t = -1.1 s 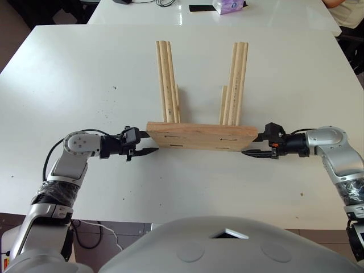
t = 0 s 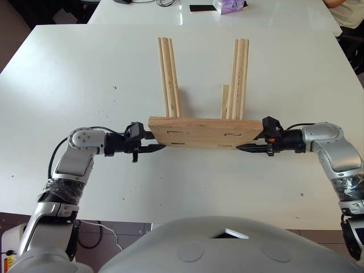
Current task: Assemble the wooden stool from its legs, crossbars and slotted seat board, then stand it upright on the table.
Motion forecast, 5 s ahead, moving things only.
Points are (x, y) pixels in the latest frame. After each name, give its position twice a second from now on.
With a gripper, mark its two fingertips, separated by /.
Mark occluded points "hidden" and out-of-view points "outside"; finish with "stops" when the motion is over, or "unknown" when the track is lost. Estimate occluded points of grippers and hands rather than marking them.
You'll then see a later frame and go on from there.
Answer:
wooden stool: (204, 106) (209, 96) (212, 65) (214, 30) (208, 63) stops
left gripper: (166, 146)/(162, 136) (160, 135)/(156, 126) (150, 82)/(151, 86) (138, 20)/(146, 39) (152, 56)/(156, 70) (147, 51)/(152, 69) (114, 58)/(104, 68) (89, 51)/(68, 62) (93, 46)/(70, 55) (105, 41)/(80, 48) (115, 36)/(89, 42)
right gripper: (236, 147)/(242, 137) (250, 131)/(256, 121) (271, 75)/(270, 81) (295, 9)/(283, 34) (263, 49)/(257, 66) (272, 46)/(261, 70) (306, 53)/(302, 65) (293, 44)/(310, 52) (280, 35)/(303, 41) (271, 29)/(294, 32) (268, 18)/(291, 18)

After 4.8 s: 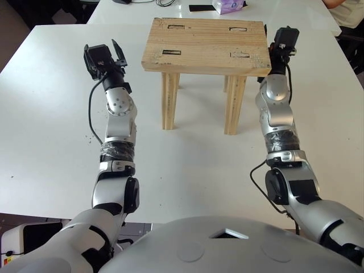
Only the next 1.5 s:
left gripper: (112, 39)/(86, 44) (119, 31)/(93, 39) (95, 46)/(69, 59) (84, 40)/(56, 53)
right gripper: (266, 24)/(288, 26) (271, 9)/(296, 7) (278, 26)/(300, 30) (271, 37)/(293, 40)

